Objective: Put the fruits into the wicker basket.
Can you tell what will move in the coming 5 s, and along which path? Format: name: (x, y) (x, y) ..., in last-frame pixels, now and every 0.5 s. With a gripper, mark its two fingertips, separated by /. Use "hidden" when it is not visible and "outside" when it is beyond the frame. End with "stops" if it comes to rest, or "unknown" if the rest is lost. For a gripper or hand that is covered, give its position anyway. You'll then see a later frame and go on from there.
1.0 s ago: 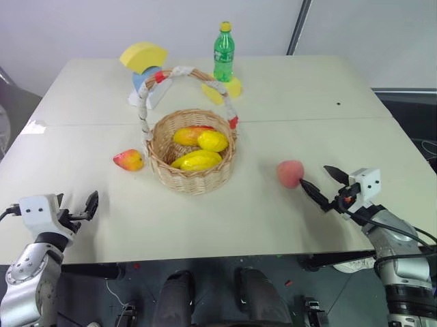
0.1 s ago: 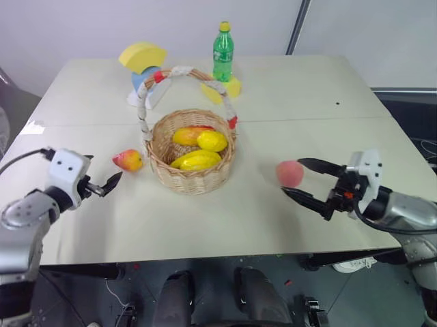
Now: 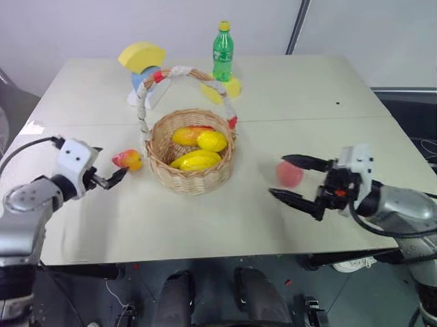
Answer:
red-yellow pear: (129, 160) (129, 160) (139, 153) (160, 140) (168, 145) (175, 148) (174, 149) (174, 150) hidden hidden hidden
pink peach: (290, 174) (290, 174) (292, 174) (295, 176) (295, 176) (277, 171) (235, 159) (192, 147) (174, 149) (173, 147) (223, 125)
wicker basket: (191, 141) (191, 141) (193, 141) (198, 140) (197, 140) (196, 140) (196, 140) (196, 140) (191, 141) (193, 138) (248, 121)
orange-red mango: (194, 136) (194, 136) (196, 135) (200, 135) (199, 135) (198, 135) (198, 135) (198, 135) (193, 135) (196, 134) (252, 123)
yellow lemon: (212, 141) (212, 141) (214, 141) (219, 141) (218, 141) (216, 141) (216, 141) (216, 141) (212, 141) (215, 140) (268, 131)
yellow starfruit: (197, 161) (197, 161) (198, 161) (203, 160) (202, 160) (201, 160) (200, 160) (199, 161) (197, 161) (199, 159) (244, 142)
left gripper: (129, 167)/(103, 149) (140, 169)/(120, 150) (151, 161)/(137, 146) (173, 150)/(154, 133) (198, 151)/(178, 129) (203, 159)/(185, 136) (187, 165)/(168, 142) (171, 171)/(152, 149) (179, 171)/(161, 149) (192, 171)/(174, 148) (198, 172)/(182, 149)
right gripper: (268, 189)/(281, 157) (247, 195)/(258, 159) (239, 195)/(251, 158) (244, 187)/(256, 154) (265, 174)/(285, 153) (262, 169)/(284, 152) (224, 154)/(246, 134) (185, 140)/(209, 116) (211, 134)/(235, 114) (227, 120)/(241, 112) (285, 114)/(294, 110)

